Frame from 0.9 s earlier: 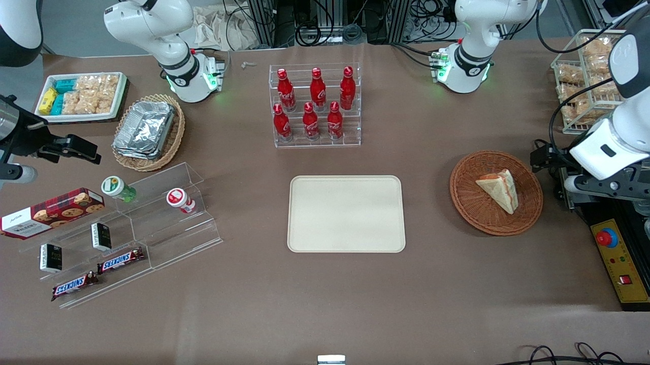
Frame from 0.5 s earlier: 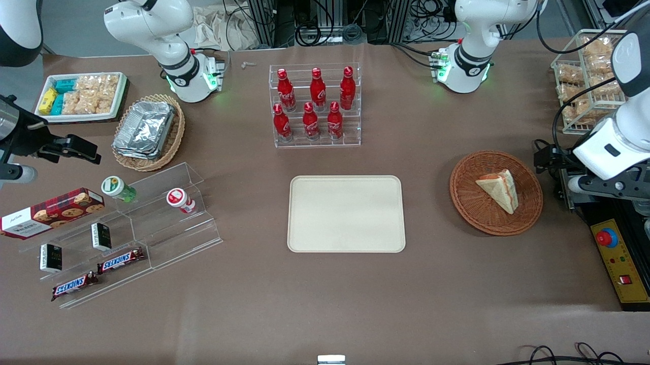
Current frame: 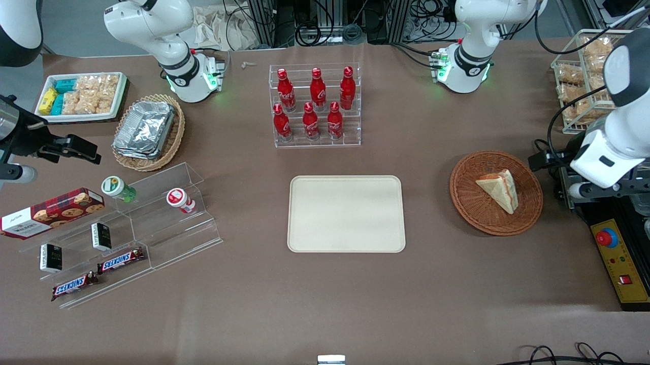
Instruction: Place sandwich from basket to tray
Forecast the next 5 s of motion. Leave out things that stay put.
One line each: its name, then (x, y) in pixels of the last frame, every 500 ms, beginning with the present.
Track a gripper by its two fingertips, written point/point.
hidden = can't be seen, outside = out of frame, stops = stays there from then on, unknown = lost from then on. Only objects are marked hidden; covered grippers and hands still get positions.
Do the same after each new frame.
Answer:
triangular sandwich: (500, 190) (500, 190) (500, 190) (500, 190) (500, 190) (500, 189) (510, 180) (505, 164) (444, 177) (401, 201) (393, 214)
gripper: (533, 169)/(572, 166) (511, 178)/(537, 162) (510, 186)/(530, 168) (500, 191)/(518, 172) (494, 190)/(511, 172) (492, 190)/(505, 177) (501, 181)/(509, 174) (511, 153)/(518, 149) (424, 163)/(432, 162) (393, 184)/(399, 184) (388, 208)/(394, 208)

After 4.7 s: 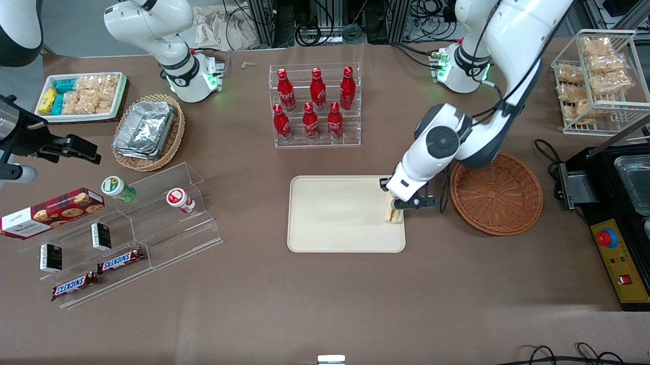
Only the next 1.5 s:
triangular sandwich: (394, 208) (392, 217) (390, 226) (390, 228)
gripper: (390, 192)/(396, 191) (388, 212)/(394, 211) (384, 214)/(397, 213) (390, 211)/(418, 207)

